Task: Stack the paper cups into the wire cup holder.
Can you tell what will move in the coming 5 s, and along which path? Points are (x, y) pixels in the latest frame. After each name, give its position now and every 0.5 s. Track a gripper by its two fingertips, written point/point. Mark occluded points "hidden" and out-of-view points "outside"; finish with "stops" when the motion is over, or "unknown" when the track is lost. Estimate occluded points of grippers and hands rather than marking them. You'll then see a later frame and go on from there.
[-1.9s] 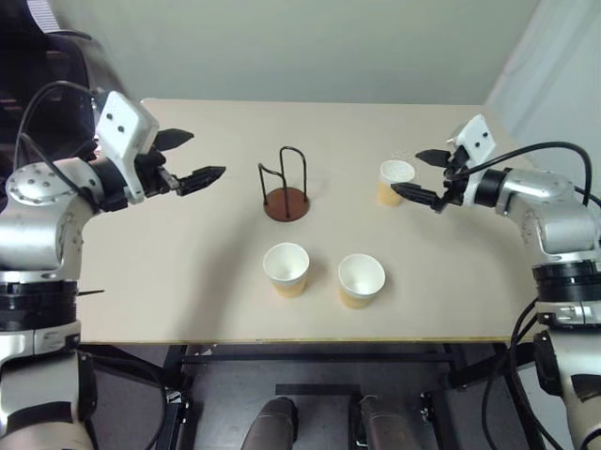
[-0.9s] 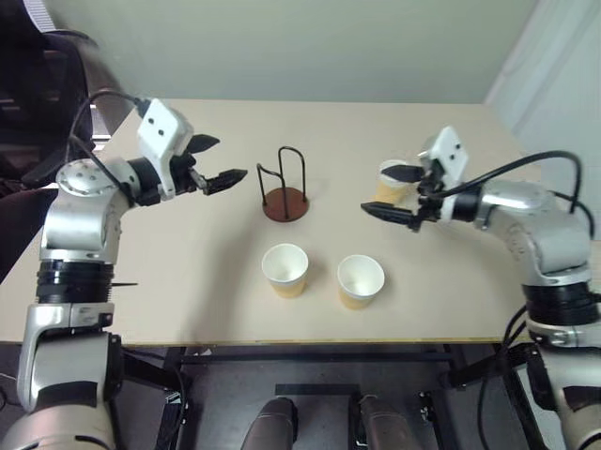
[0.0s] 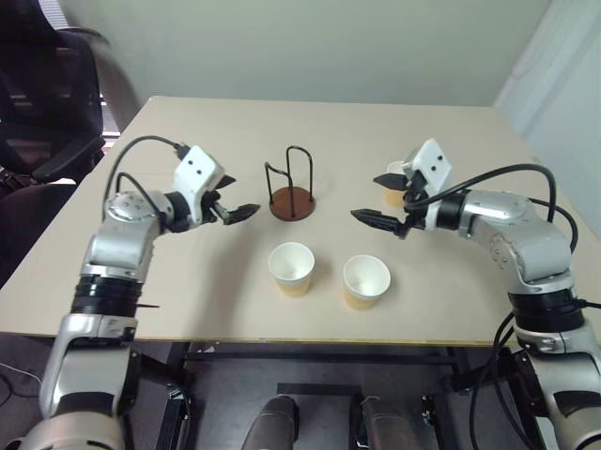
wire cup holder with wooden base: (290, 188) (290, 188) (290, 188) (292, 188) (293, 188) (293, 188) (293, 188) (294, 188) (295, 188) (295, 194) (309, 200)
left gripper: (236, 179)/(260, 206) (258, 173)/(279, 202) (269, 173)/(289, 201) (279, 174)/(297, 201) (279, 176)/(298, 203) (284, 178)/(302, 205) (295, 174)/(314, 202) (301, 177)/(322, 202) (308, 179)/(330, 202) (309, 192)/(316, 199) (320, 200)/(323, 204)
right gripper: (373, 179)/(350, 212) (381, 176)/(357, 208) (384, 175)/(359, 206) (388, 174)/(363, 206) (389, 173)/(364, 205) (390, 173)/(364, 204) (392, 176)/(366, 208) (394, 176)/(369, 208) (396, 176)/(371, 207) stops

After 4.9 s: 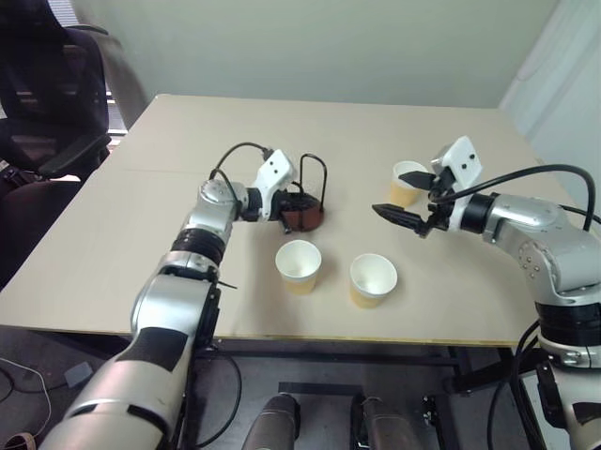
wire cup holder with wooden base: (302, 199) (333, 204) (343, 226) (342, 228) (342, 230) (339, 227) (339, 227) (337, 226) (335, 226) stops
yellow and white paper cup: (298, 267) (300, 267) (301, 269) (300, 271) (300, 273) (296, 275) (296, 275) (294, 275) (292, 275) stops
left gripper: (315, 199)/(317, 202) (344, 204)/(346, 209) (351, 227)/(352, 233) (350, 222)/(349, 243) (349, 217)/(346, 251) (332, 213)/(331, 247) (329, 208)/(328, 243) (312, 208)/(312, 242) (292, 202)/(295, 235) (269, 167)/(280, 200) (275, 164)/(284, 197)
right gripper: (398, 176)/(372, 206) (407, 176)/(379, 206) (426, 174)/(397, 204) (426, 175)/(397, 205) (425, 175)/(396, 205) (425, 172)/(396, 202) (424, 169)/(396, 199) (428, 158)/(399, 189) (426, 154)/(401, 186) (412, 165)/(394, 200) (408, 173)/(397, 205)

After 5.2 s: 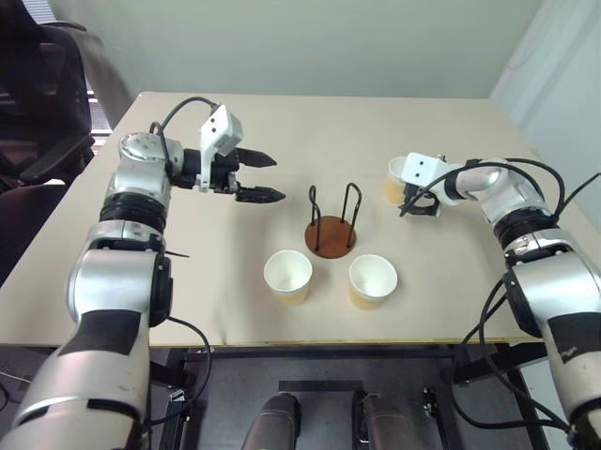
yellow and white paper cup: (402, 180) (409, 178) (410, 157) (355, 132) (330, 152) (335, 169) (335, 180) (329, 196) (326, 213) stops
left gripper: (277, 163)/(285, 196) (276, 169)/(282, 203) (253, 172)/(258, 207) (256, 171)/(263, 205) (249, 160)/(256, 197) (244, 160)/(252, 196) (243, 161)/(251, 196) (245, 161)/(252, 197) (248, 164)/(255, 201) (254, 171)/(260, 206) (257, 171)/(262, 207)
right gripper: (407, 176)/(398, 207) (405, 184)/(401, 189) (412, 156)/(407, 167) (365, 126)/(356, 142) (334, 147)/(328, 160) (339, 167)/(333, 179) (338, 179)/(333, 191) (335, 176)/(331, 203) (347, 180)/(342, 225) (378, 212)/(370, 258) (376, 239)/(382, 291)

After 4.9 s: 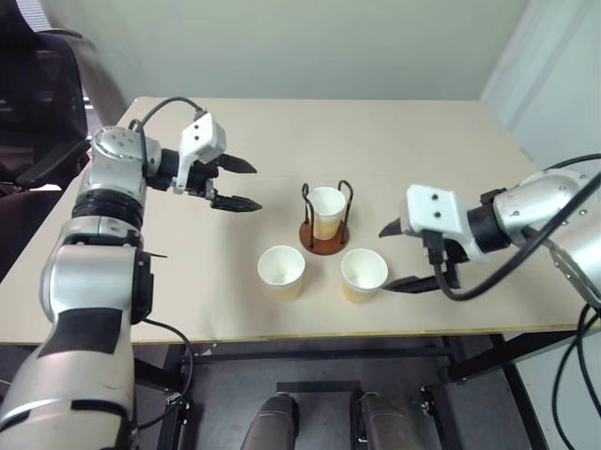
yellow and white paper cup: (364, 276) (364, 276) (363, 275) (367, 275) (377, 255) (376, 198) (337, 173) (331, 169) (333, 181) (331, 193) (328, 206)
left gripper: (257, 172)/(262, 207) (256, 171)/(262, 206) (253, 170)/(260, 205) (254, 167)/(260, 202) (261, 171)/(263, 207) (256, 188)/(251, 226) (254, 187)/(250, 224) (250, 185)/(247, 223) (248, 185)/(245, 222) (243, 188)/(239, 226) (236, 192)/(232, 231)
right gripper: (378, 235)/(381, 287) (367, 253)/(383, 307) (367, 268)/(380, 304) (370, 287)/(375, 295) (383, 266)/(384, 277) (391, 203)/(382, 222) (348, 178)/(342, 196) (340, 176)/(336, 191) (343, 187)/(340, 201) (337, 182)/(338, 206) (328, 173)/(334, 211)

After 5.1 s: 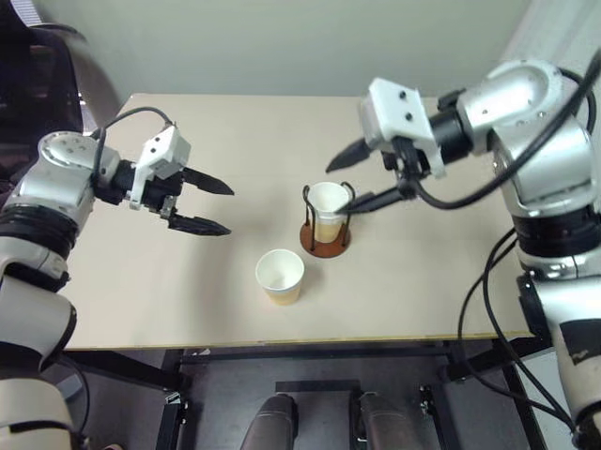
yellow and white paper cup: (281, 276) (279, 275) (279, 274) (279, 274) (279, 274) (279, 274) (279, 274) (279, 274) (273, 273) (303, 252) (333, 230)
left gripper: (235, 193)/(231, 232) (232, 194)/(228, 233) (231, 188)/(229, 227) (231, 186)/(230, 224) (230, 187)/(229, 226) (232, 187)/(230, 226) (227, 189)/(225, 230) (224, 190)/(223, 230) (224, 190)/(223, 230) (231, 181)/(231, 220) (238, 171)/(239, 210)
right gripper: (326, 172)/(333, 212) (317, 202)/(327, 243) (308, 216)/(318, 256) (300, 235)/(311, 275) (291, 247)/(304, 285) (285, 256)/(300, 293) (274, 267)/(289, 302) (272, 278)/(279, 294) (276, 282)/(278, 289) (310, 257)/(310, 265) (345, 231)/(343, 242)

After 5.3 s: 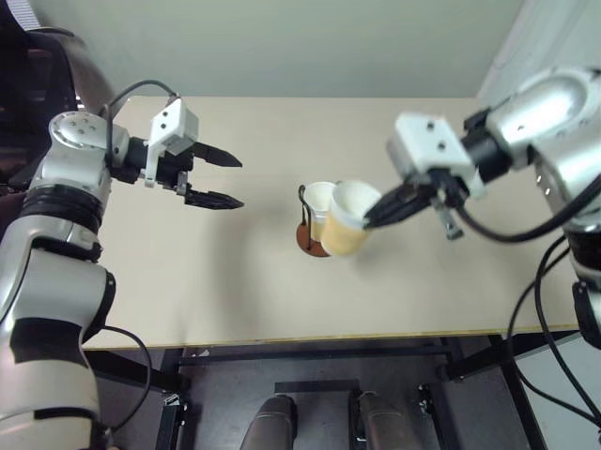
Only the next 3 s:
yellow and white paper cup: (351, 217) (334, 175) (333, 168) (333, 176) (331, 185) (328, 193) (325, 201)
left gripper: (242, 165)/(244, 204) (243, 161)/(244, 201) (238, 150)/(240, 192) (234, 143)/(237, 186) (225, 136)/(230, 178) (209, 125)/(218, 166) (193, 115)/(207, 155)
right gripper: (365, 216)/(362, 228) (345, 174)/(344, 185) (342, 169)/(341, 179) (344, 179)/(344, 188) (358, 173)/(355, 189) (378, 154)/(370, 182) (398, 135)/(386, 175)

